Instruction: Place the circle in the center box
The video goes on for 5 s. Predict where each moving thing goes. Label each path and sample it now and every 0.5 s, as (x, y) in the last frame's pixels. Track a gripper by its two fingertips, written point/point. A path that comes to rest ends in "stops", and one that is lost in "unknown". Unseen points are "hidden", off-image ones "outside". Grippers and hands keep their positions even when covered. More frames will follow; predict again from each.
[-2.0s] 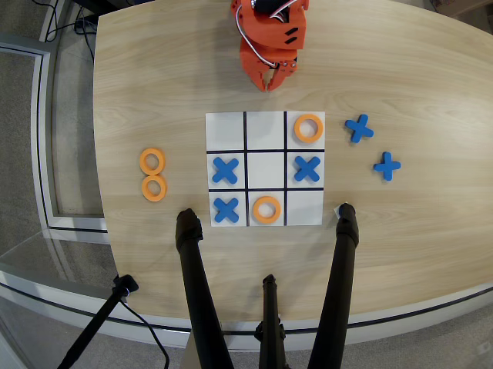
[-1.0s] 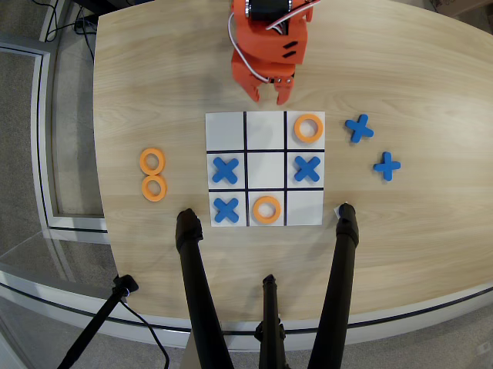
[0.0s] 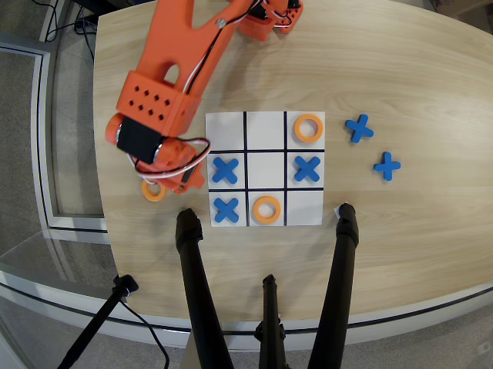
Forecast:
orange ring: hidden hidden (152, 161) (152, 161) (152, 161) (153, 156) (157, 145) (160, 130) hidden hidden hidden
gripper: (181, 161)/(204, 176) (164, 164)/(185, 180) (157, 163)/(176, 179) (156, 161)/(175, 177) (157, 158)/(176, 174) (159, 155)/(178, 170) (166, 140)/(185, 156) (164, 123)/(184, 138) (172, 104)/(192, 117) (174, 95)/(188, 103) (186, 87)/(188, 88)

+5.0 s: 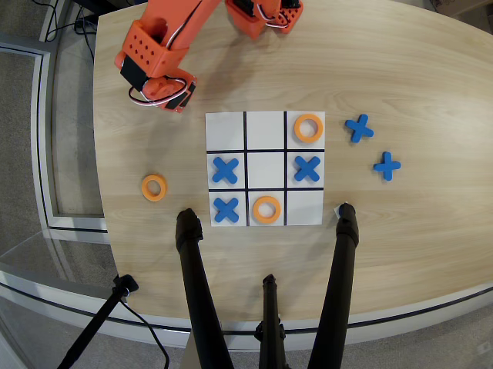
orange ring: hidden hidden (274, 171) (271, 170) (268, 168) (265, 167) (264, 167) (263, 168) hidden (263, 168) (263, 168)
gripper: (186, 87)/(188, 88) (215, 114)/(218, 115) (285, 165)/(288, 166) (268, 168)/(271, 169) (273, 165)/(276, 166) (276, 163)/(279, 164) (276, 166)/(279, 167) (271, 163)/(280, 167) (265, 170)/(277, 175) (270, 97)/(283, 99) (268, 78)/(279, 77)

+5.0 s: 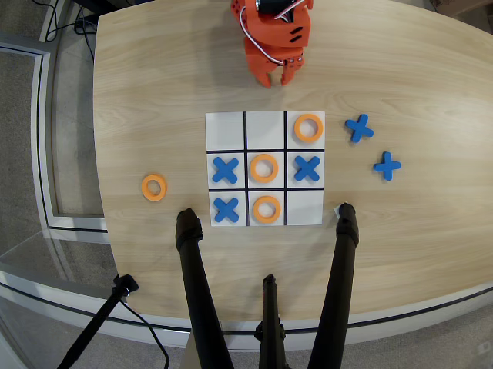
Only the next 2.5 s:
gripper: (268, 78)/(279, 77) (263, 81)/(263, 81) (207, 51)/(207, 51) (200, 10)/(200, 10) stops

